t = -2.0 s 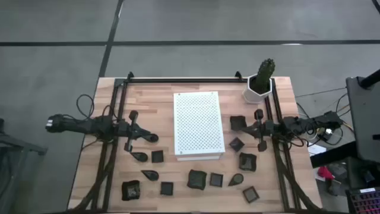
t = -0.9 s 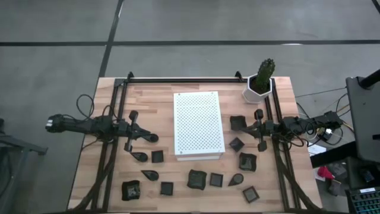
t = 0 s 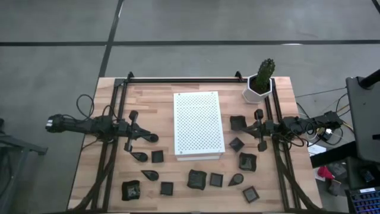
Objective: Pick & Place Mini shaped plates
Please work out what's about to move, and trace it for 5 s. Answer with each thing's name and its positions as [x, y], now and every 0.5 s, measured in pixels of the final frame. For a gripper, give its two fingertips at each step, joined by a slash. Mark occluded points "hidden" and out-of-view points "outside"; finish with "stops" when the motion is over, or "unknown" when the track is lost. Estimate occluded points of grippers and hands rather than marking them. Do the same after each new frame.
robot's right gripper: [241, 129]/[241, 129] [243, 126]/[243, 126] [240, 126]/[240, 126] [238, 129]/[238, 124] [235, 130]/[236, 126] [234, 132]/[235, 128] [235, 133]/[237, 130] [237, 132]/[238, 128] [237, 130]/[238, 128] stops

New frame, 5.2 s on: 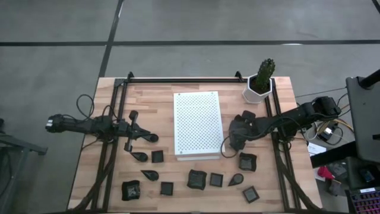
black wavy square plate: [239, 124] [239, 124] [239, 123] [236, 112] [226, 105] [219, 102] [213, 101] [210, 103] stops
robot's right gripper: [237, 127]/[237, 127] [237, 128]/[237, 128] [238, 127]/[238, 127] [235, 118]/[235, 118] [225, 112]/[225, 112] [218, 108]/[218, 108] [211, 110]/[211, 110] [210, 111]/[210, 111] [209, 112]/[209, 112] stops

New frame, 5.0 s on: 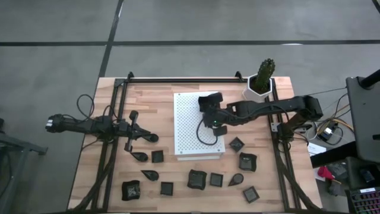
robot's right gripper: [208, 113]/[208, 112] [209, 112]/[208, 109] [220, 123]/[220, 120] [233, 141]/[234, 138] [244, 159]/[244, 156] [246, 172]/[246, 168] [247, 173]/[248, 169] [248, 172]/[248, 168] [247, 172]/[247, 170] [247, 171]/[247, 171] [247, 162]/[247, 162]

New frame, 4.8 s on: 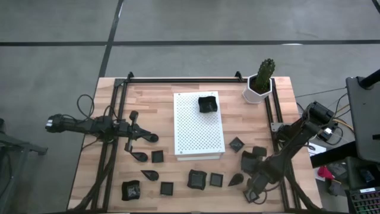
black wavy square plate: [249, 160] [243, 148] [237, 136] [229, 126] [221, 116] [213, 106] [206, 100] [207, 101] stops
robot's right gripper: [249, 166]/[249, 166] [243, 157]/[243, 157] [239, 143]/[239, 143] [233, 131]/[233, 131] [227, 121]/[227, 121] [215, 113]/[215, 113] [208, 109]/[208, 109] [209, 111]/[209, 111] [210, 110]/[210, 110] [210, 111]/[210, 110] [209, 113]/[209, 109]

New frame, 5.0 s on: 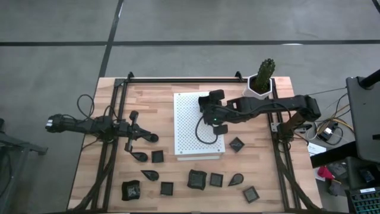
robot's right gripper: [209, 113]/[209, 109] [208, 131]/[208, 127] [207, 162]/[205, 159] [205, 174]/[203, 171] [206, 179]/[204, 178] [208, 182]/[205, 181] [207, 183]/[204, 182] [205, 186]/[203, 185] [205, 185]/[203, 184] [204, 183]/[204, 183] [201, 187]/[201, 187]

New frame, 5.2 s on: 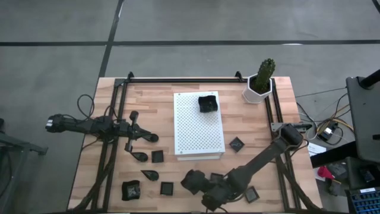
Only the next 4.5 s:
black wavy square plate: [192, 182] [195, 175] [202, 143] [207, 114] [208, 99] [207, 98] [208, 100] stops
robot's right gripper: [200, 189]/[200, 189] [202, 181]/[202, 181] [207, 155]/[207, 155] [210, 119]/[210, 119] [210, 102]/[210, 102] [209, 106]/[209, 106] [209, 107]/[209, 107] [209, 109]/[209, 108] [209, 112]/[208, 108] [207, 127]/[207, 126]

